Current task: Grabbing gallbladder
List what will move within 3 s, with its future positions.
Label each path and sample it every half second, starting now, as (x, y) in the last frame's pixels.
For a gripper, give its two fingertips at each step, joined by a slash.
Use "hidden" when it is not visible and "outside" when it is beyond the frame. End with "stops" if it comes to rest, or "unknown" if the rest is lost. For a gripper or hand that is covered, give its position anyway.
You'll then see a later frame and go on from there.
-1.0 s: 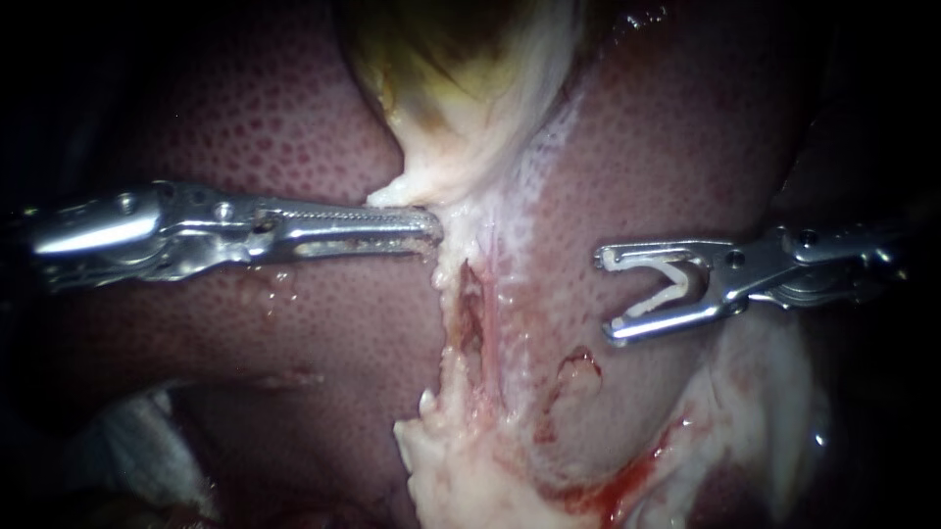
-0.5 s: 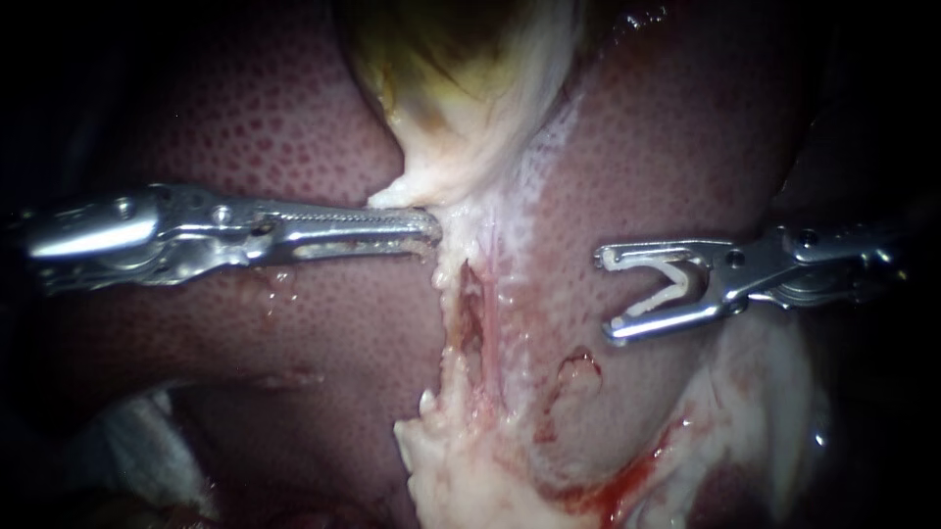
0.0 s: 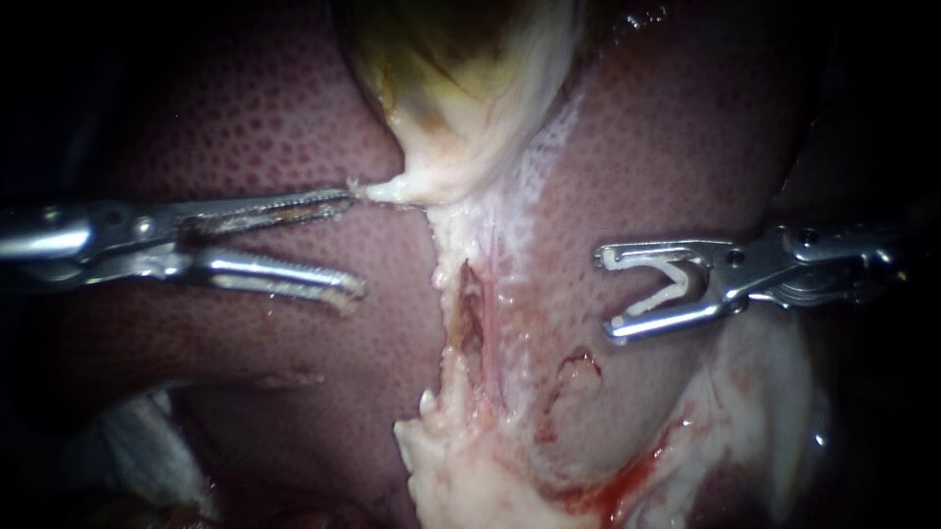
left gripper: (356, 195)/(362, 295) (343, 160)/(356, 291) (382, 170)/(395, 268) (415, 193)/(423, 238) (391, 191)/(391, 217) (349, 142)/(348, 164) (333, 126)/(331, 148)

